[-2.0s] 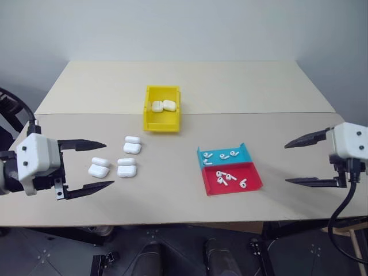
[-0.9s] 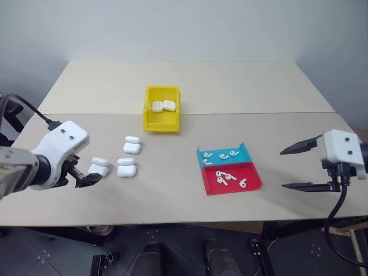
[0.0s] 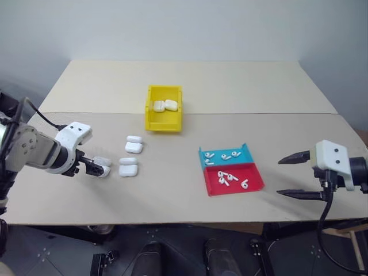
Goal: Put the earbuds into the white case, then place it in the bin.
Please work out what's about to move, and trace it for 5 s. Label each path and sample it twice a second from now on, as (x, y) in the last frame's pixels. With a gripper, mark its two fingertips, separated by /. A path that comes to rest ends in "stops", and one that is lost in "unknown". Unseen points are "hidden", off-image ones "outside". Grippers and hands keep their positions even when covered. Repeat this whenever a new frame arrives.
white earbud case: (101, 167) (103, 166) (104, 165) (105, 165) (118, 148) (149, 155) (156, 161) (157, 162) stops
left gripper: (86, 160)/(104, 172) (92, 164)/(115, 173) (92, 164)/(115, 173) (95, 166)/(114, 172) (110, 147)/(128, 159) (142, 148)/(160, 167) (151, 152)/(168, 174) (152, 153)/(168, 175) stops
right gripper: (278, 163)/(276, 191) (277, 163)/(274, 190) (276, 164)/(273, 192) (276, 162)/(272, 191) (270, 148)/(268, 179) (247, 161)/(261, 190) (240, 169)/(259, 190) (240, 177)/(255, 189) (240, 182)/(252, 187) (240, 182)/(250, 187) (239, 178)/(250, 185)

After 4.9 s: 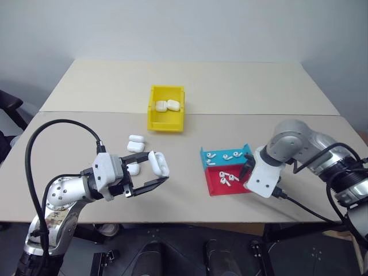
white earbud case: (159, 164) (158, 165) (159, 165) (159, 166) (159, 166) (159, 166) (161, 168) (164, 170) (167, 172) stops
white earbud: (246, 185) (246, 185) (246, 185) (246, 185) (246, 185) (237, 180) (236, 184) (239, 190) (241, 197) stops
white earbud: (233, 178) (233, 178) (233, 178) (233, 178) (233, 178) (231, 182) (228, 191) (224, 200) (221, 209) stops
left gripper: (154, 154)/(170, 177) (154, 155)/(169, 178) (154, 155)/(169, 178) (155, 156)/(170, 179) (155, 156)/(169, 179) (155, 157)/(170, 179) (157, 159)/(172, 180) (160, 161)/(174, 183) (163, 163)/(177, 185) stops
right gripper: (239, 178)/(250, 185) (239, 179)/(250, 186) (238, 180)/(249, 186) (240, 181)/(249, 186) (240, 183)/(248, 187) (244, 185)/(247, 187) (243, 184)/(245, 189) (241, 183)/(242, 190) (239, 182)/(239, 192) (237, 192)/(234, 201) (238, 194)/(237, 203)

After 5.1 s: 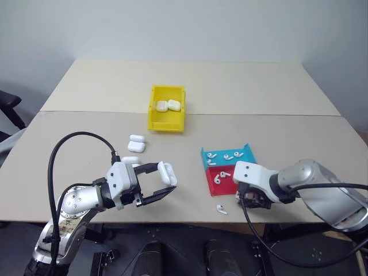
white earbud case: (167, 174) (167, 174) (167, 174) (167, 174) (168, 175) (169, 175) (169, 176) (169, 176) (171, 173) (176, 163) (179, 159)
white earbud: (241, 197) (241, 197) (241, 197) (240, 195) (238, 193) (239, 190) (239, 189) (239, 186) (239, 165) (221, 129) (210, 132)
left gripper: (163, 165)/(177, 186) (163, 165)/(177, 186) (163, 165)/(177, 186) (163, 165)/(177, 186) (164, 166)/(178, 187) (165, 167)/(179, 187) (165, 167)/(179, 188) (165, 167)/(179, 188) (167, 165)/(181, 185) (171, 155)/(187, 176) (174, 150)/(190, 175)
right gripper: (239, 194)/(237, 203) (237, 193)/(235, 202) (237, 193)/(236, 201) (237, 193)/(236, 198) (237, 190)/(237, 196) (238, 187)/(238, 193) (238, 187)/(238, 192) (239, 183)/(239, 189) (238, 162)/(237, 169) (219, 123)/(216, 133) (208, 126)/(207, 137)

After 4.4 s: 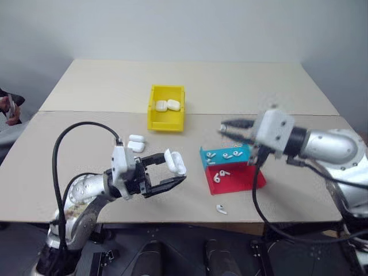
white earbud case: (175, 163) (178, 159) (181, 156) (183, 153) (185, 154) (187, 155) (186, 157) (176, 168) (173, 174) stops
white earbud: (223, 128) (212, 132) (202, 135) (193, 137) (190, 142) (190, 146) (190, 149) (180, 162) (174, 168) stops
left gripper: (170, 156)/(187, 177) (173, 151)/(189, 175) (177, 147)/(191, 174) (180, 144)/(193, 173) (181, 145)/(195, 175) (183, 146)/(196, 176) (182, 148)/(195, 177) (173, 159)/(185, 186) (170, 167)/(182, 190) stops
right gripper: (221, 122)/(218, 132) (211, 126)/(209, 136) (200, 129)/(199, 140) (191, 131)/(191, 143) (188, 136)/(188, 148) (187, 140)/(188, 152) (198, 137)/(200, 152) (219, 136)/(220, 151) (232, 139)/(234, 151) (230, 145)/(235, 154) (230, 147)/(235, 156)

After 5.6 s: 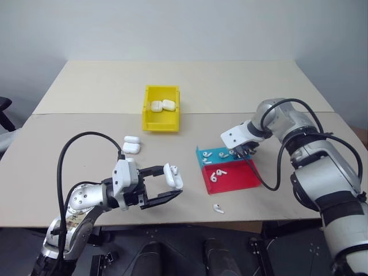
white earbud case: (173, 177) (173, 177) (175, 174) (183, 163) (199, 146) (209, 136) (209, 137) (208, 138) (207, 139) (221, 145) (227, 147)
white earbud: (174, 170) (174, 171) (176, 168) (184, 157) (201, 139) (212, 129) (212, 130) (212, 131) (210, 132) (224, 140) hidden
white earbud: (233, 152) (234, 153) (232, 145) (231, 126) (238, 108) (235, 109) (222, 129) (216, 139) (212, 145) (226, 151) (229, 153)
left gripper: (170, 169)/(183, 191) (170, 170)/(183, 191) (171, 167)/(185, 189) (179, 156)/(194, 179) (194, 139)/(210, 165) (203, 130)/(220, 157) (203, 130)/(221, 158) (202, 131)/(220, 158) (201, 132)/(219, 159) (217, 137)/(228, 163) (221, 136)/(234, 163)
right gripper: (231, 148)/(235, 157) (233, 150)/(236, 156) (230, 143)/(232, 149) (230, 124)/(230, 131) (242, 103)/(236, 112) (241, 101)/(231, 112) (227, 121)/(219, 132) (219, 132)/(214, 143) (214, 136)/(212, 150) (219, 112)/(219, 116) (206, 141)/(206, 144)

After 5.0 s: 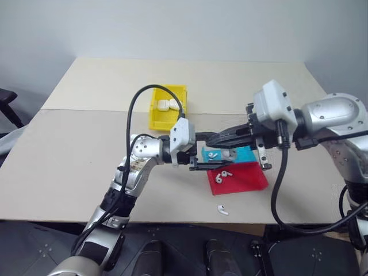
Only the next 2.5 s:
white earbud case: (227, 147) (222, 146) (175, 112) (163, 110) (164, 113) (165, 117)
left gripper: (221, 136)/(234, 163) (219, 135)/(227, 161) (169, 109)/(182, 113) (148, 114)/(162, 119) (137, 125)/(150, 141) (125, 136)/(137, 163)
right gripper: (206, 141)/(206, 144) (219, 123)/(218, 126) (242, 112)/(241, 115) (254, 121)/(254, 124) (267, 135)/(267, 137) (279, 148)/(279, 150)

